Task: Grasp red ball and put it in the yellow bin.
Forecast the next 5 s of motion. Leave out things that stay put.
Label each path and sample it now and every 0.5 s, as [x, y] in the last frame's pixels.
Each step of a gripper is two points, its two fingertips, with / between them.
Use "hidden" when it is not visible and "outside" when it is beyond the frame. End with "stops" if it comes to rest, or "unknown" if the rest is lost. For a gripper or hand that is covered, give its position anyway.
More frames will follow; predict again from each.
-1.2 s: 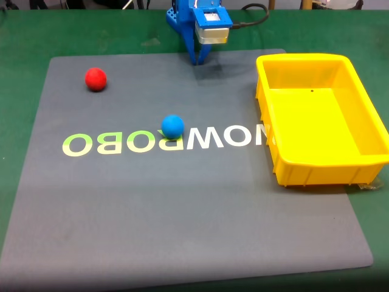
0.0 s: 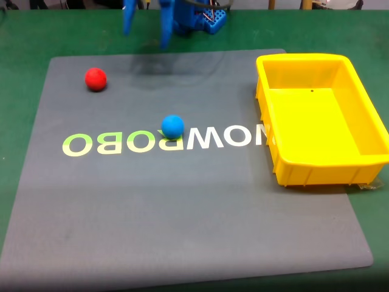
red ball: [95, 79] [95, 79] [95, 79] [95, 79] [95, 79] [94, 79] [86, 73] [98, 59] [216, 61] [315, 64] [332, 88]
blue gripper: [126, 35]/[163, 49] [95, 35]/[127, 53] [90, 50]/[122, 68] [85, 63]/[119, 80] [82, 75]/[115, 91] [80, 81]/[107, 94] [76, 77]/[92, 86] [87, 65]/[105, 73] [207, 71]/[226, 73] [309, 77]/[329, 73] [325, 81]/[349, 72]

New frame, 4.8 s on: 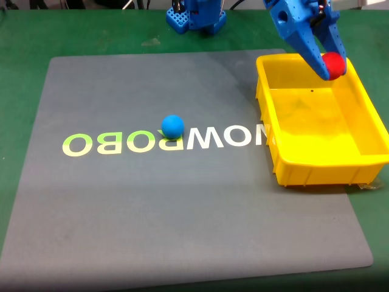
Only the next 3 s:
red ball: [332, 66] [332, 122] [331, 122] [332, 122] [333, 122] stops
blue gripper: [326, 80]/[344, 74] [324, 84]/[357, 68] [288, 47]/[322, 38] [205, 71]/[211, 70] [202, 69]/[208, 68] [200, 68]/[205, 66] [198, 66]/[202, 64]

